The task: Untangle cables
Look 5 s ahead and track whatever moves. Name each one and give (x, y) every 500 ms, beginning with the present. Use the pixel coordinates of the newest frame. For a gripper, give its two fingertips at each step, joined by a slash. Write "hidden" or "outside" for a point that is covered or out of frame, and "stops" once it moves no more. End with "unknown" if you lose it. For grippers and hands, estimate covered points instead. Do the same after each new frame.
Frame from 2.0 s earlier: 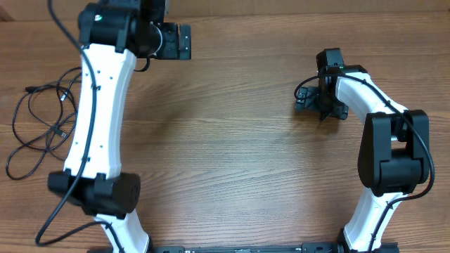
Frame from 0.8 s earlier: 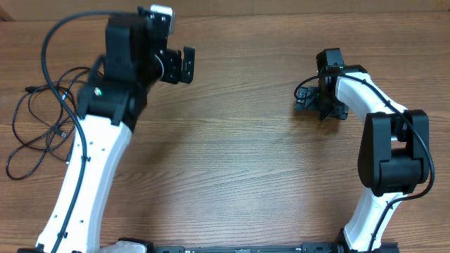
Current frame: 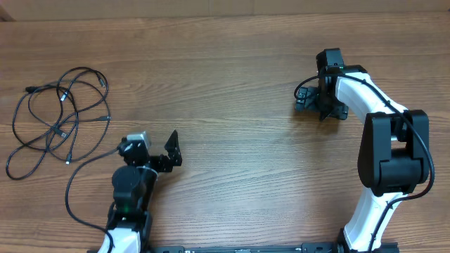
robot's left gripper: (143, 134)/(175, 132) (141, 153)/(171, 148) (128, 151)/(164, 150) (126, 148)/(163, 149) stops
robot's right gripper: (301, 108)/(331, 114) (301, 108)/(331, 114) (301, 108)/(331, 114) (301, 108)/(332, 114) (301, 108)/(331, 114) (301, 108)/(331, 114) (308, 92)/(340, 99) (340, 59)/(382, 70) (382, 78)/(431, 88) (363, 102)/(409, 112) (347, 148)/(387, 155)

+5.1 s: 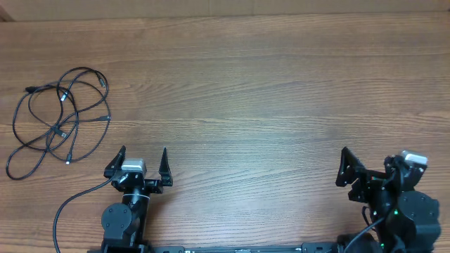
robot's right gripper: (345, 150)/(384, 158) (332, 163)/(369, 171) (333, 173)/(369, 181) (333, 151)/(368, 156) (338, 134)/(373, 136) (331, 138)/(365, 141) (331, 138)/(365, 141) (322, 142)/(360, 139) stops

